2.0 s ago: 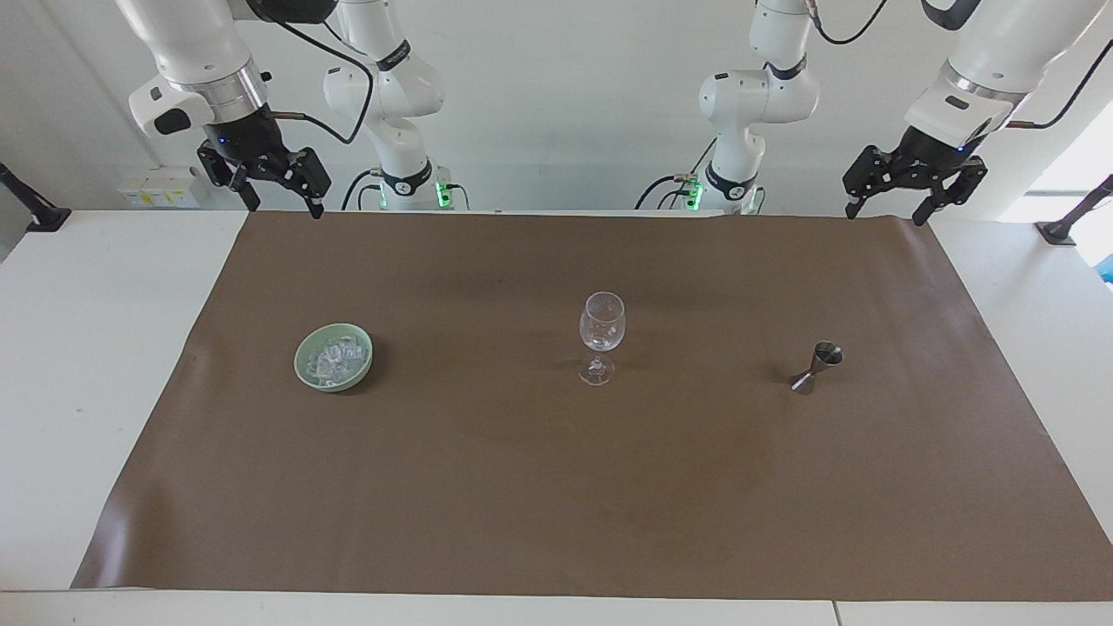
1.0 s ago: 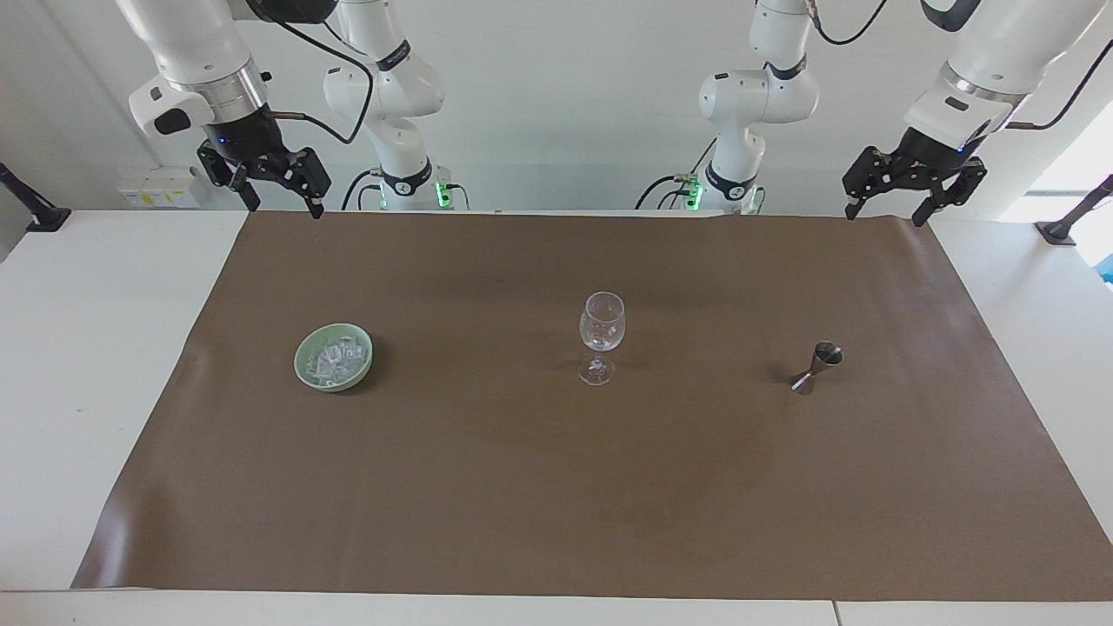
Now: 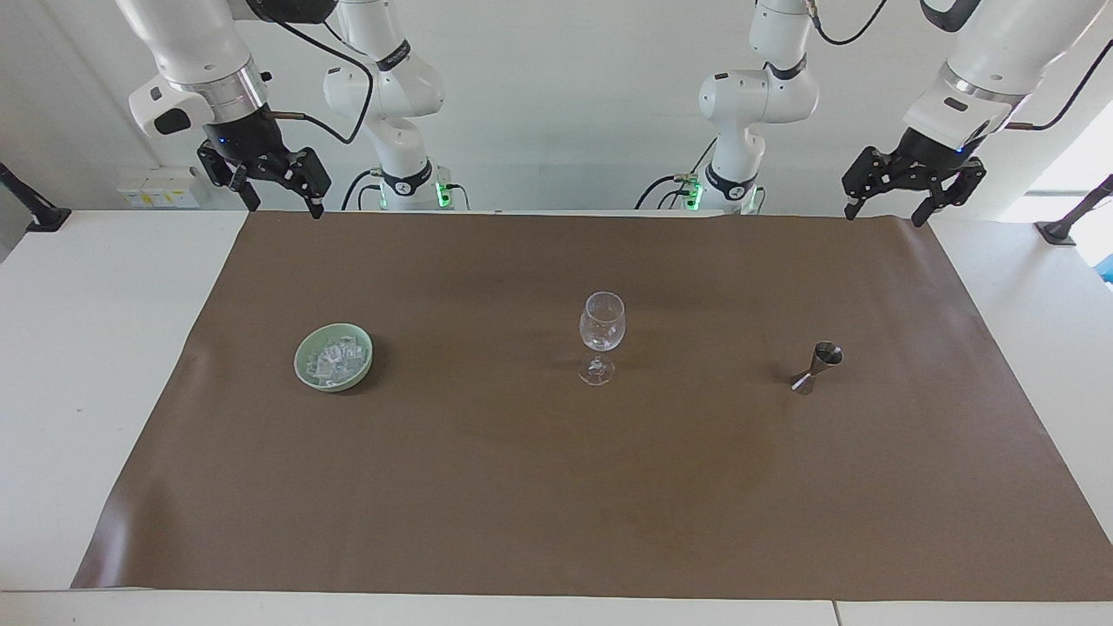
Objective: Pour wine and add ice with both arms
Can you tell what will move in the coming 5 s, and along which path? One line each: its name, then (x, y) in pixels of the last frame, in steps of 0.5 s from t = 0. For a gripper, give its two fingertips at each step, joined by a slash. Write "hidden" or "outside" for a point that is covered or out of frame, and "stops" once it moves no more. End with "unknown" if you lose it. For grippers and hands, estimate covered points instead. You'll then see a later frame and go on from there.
robot's left gripper: (853, 216)/(916, 221) (854, 218)/(917, 224) (857, 221)/(919, 227) (853, 225)/(915, 230) (853, 224)/(914, 230) (854, 224)/(915, 229) (851, 221)/(911, 228) (861, 234)/(917, 240) (845, 282)/(891, 276) (861, 313)/(889, 290) (879, 334)/(886, 299)

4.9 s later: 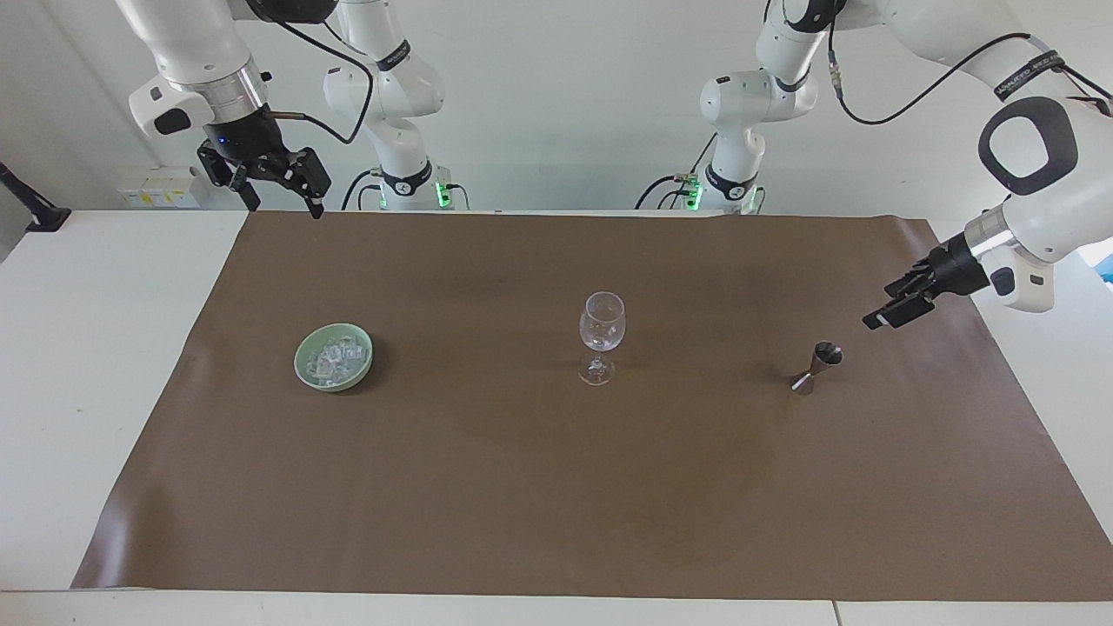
robot's left gripper: (877, 332)/(886, 298) (885, 352)/(880, 312) (868, 363)/(856, 322) (851, 374)/(831, 334) (839, 378)/(815, 338) (833, 382)/(808, 342) (826, 385)/(800, 346) (828, 385)/(801, 346) (832, 386)/(803, 348) (827, 385)/(802, 352) (816, 376)/(809, 367)

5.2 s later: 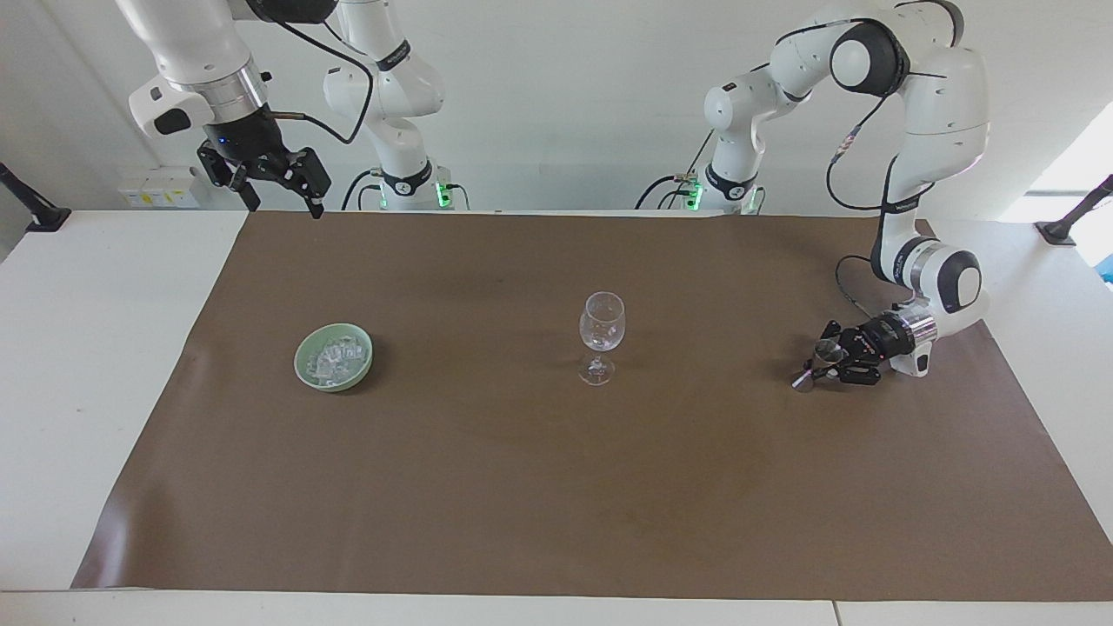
metal jigger: (817, 365) (816, 361) (807, 352) (795, 343) (788, 340) (741, 321) (710, 311) (694, 303) (655, 296) (635, 303) (633, 308)
robot's left gripper: (816, 376)/(809, 368) (816, 372)/(809, 363) (804, 362)/(798, 353) (788, 353)/(783, 343) (762, 339)/(758, 330) (737, 333)/(733, 323) (710, 325)/(707, 316) (679, 309)/(675, 300) (654, 308)/(651, 300) (633, 315)/(632, 308) (633, 319)/(633, 313)

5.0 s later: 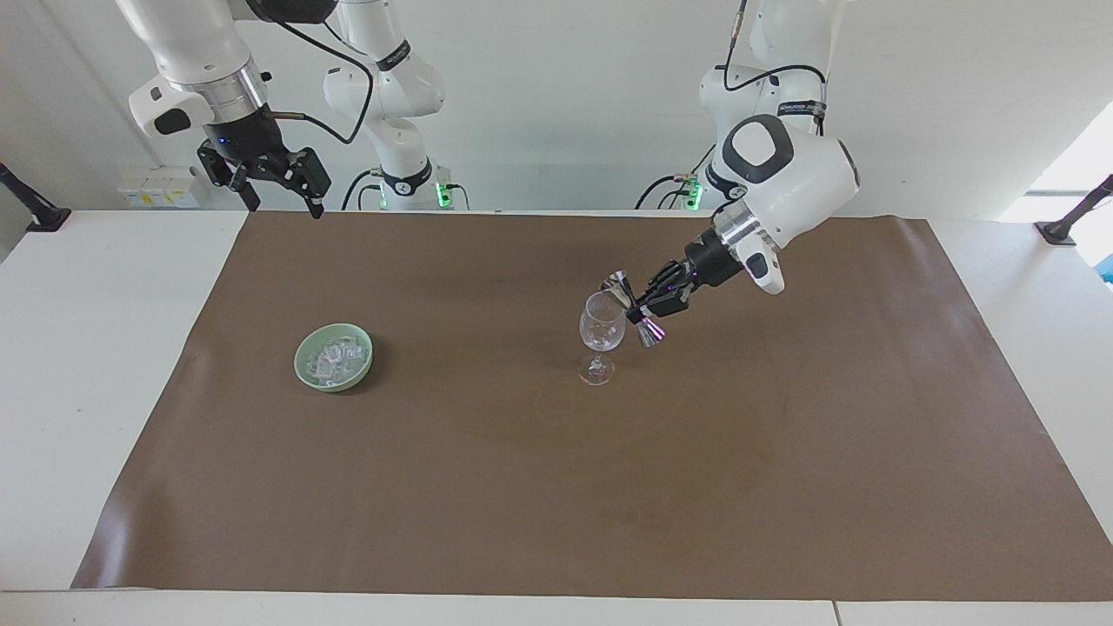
metal jigger: (633, 308) (638, 314) (637, 315) (641, 312) (641, 309) (640, 311) (636, 311) (631, 310) (630, 310) (638, 312) (663, 316)
robot's left gripper: (633, 319)/(633, 313) (638, 325)/(638, 320) (636, 324)/(639, 321) (642, 322)/(645, 319) (639, 319)/(645, 317) (638, 319)/(644, 318) (634, 318)/(642, 318) (626, 315)/(635, 316) (625, 315)/(635, 316) (638, 320)/(647, 320) (659, 326)/(663, 323)

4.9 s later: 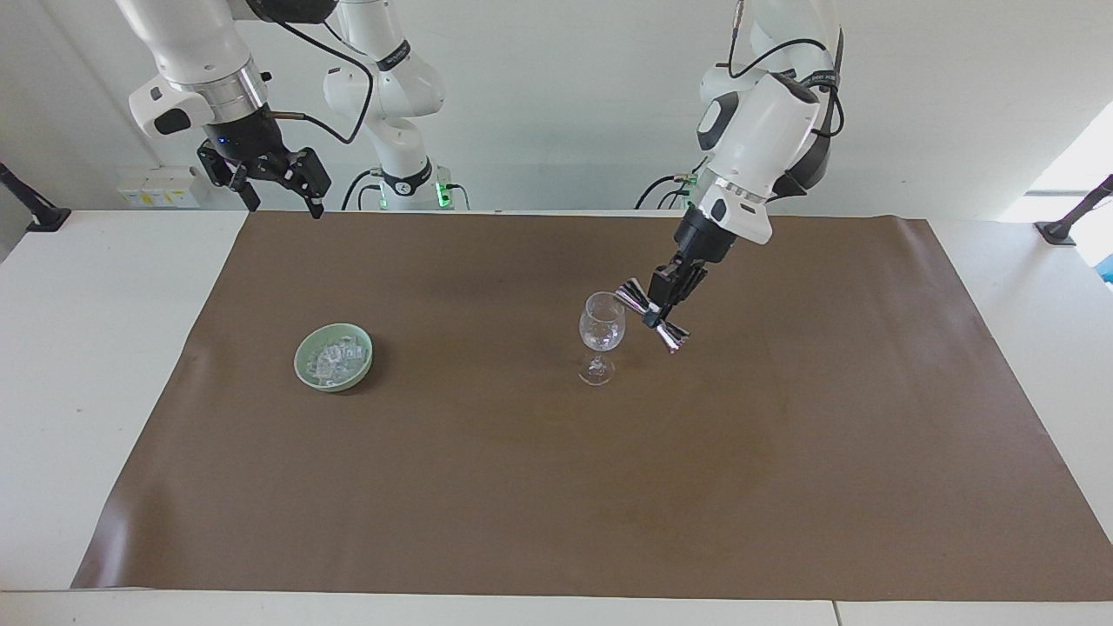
metal jigger: (652, 315) (689, 320) (721, 317) (744, 325) (753, 343) (768, 351) (783, 354) (804, 360) (813, 364) stops
robot's left gripper: (649, 324)/(655, 322) (687, 329)/(688, 324) (724, 329)/(721, 322) (746, 339)/(742, 331) (758, 360)/(753, 351) (777, 367)/(771, 358) (790, 368)/(783, 359) (804, 375)/(797, 366) (812, 378)/(805, 369) (813, 375)/(806, 367) (829, 385)/(800, 349)
robot's right gripper: (257, 207)/(316, 214) (257, 207)/(316, 214) (269, 239)/(330, 239) (283, 277)/(343, 270) (284, 304)/(339, 290) (291, 339)/(343, 323) (304, 353)/(350, 338) (315, 360)/(346, 349) (320, 360)/(344, 352) stops

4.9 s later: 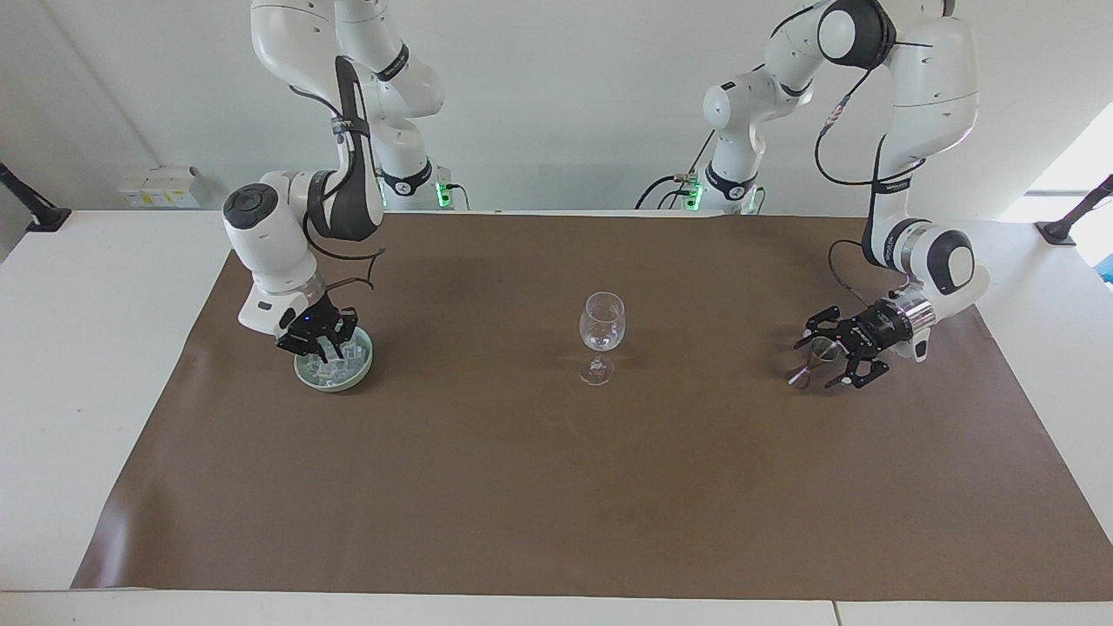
clear ice cube: (332, 356) (331, 353) (339, 338) (388, 304) (477, 290) (542, 280) (588, 287) (591, 290) (601, 301) stops
robot's left gripper: (826, 384)/(800, 352) (837, 384)/(804, 345) (840, 375)/(811, 335) (858, 364)/(832, 324) (884, 343)/(863, 306) (879, 323)/(870, 290) (843, 306)/(857, 281) (835, 293)/(872, 280) (849, 274)/(898, 271) (864, 255)/(917, 254) (861, 248)/(914, 246)
robot's right gripper: (326, 359)/(338, 355) (325, 354)/(337, 350) (335, 331)/(348, 328) (391, 304)/(404, 303) (496, 291)/(508, 292) (561, 280)/(573, 281) (584, 290)/(596, 290) (594, 294)/(605, 294) (596, 304)/(607, 304) stops

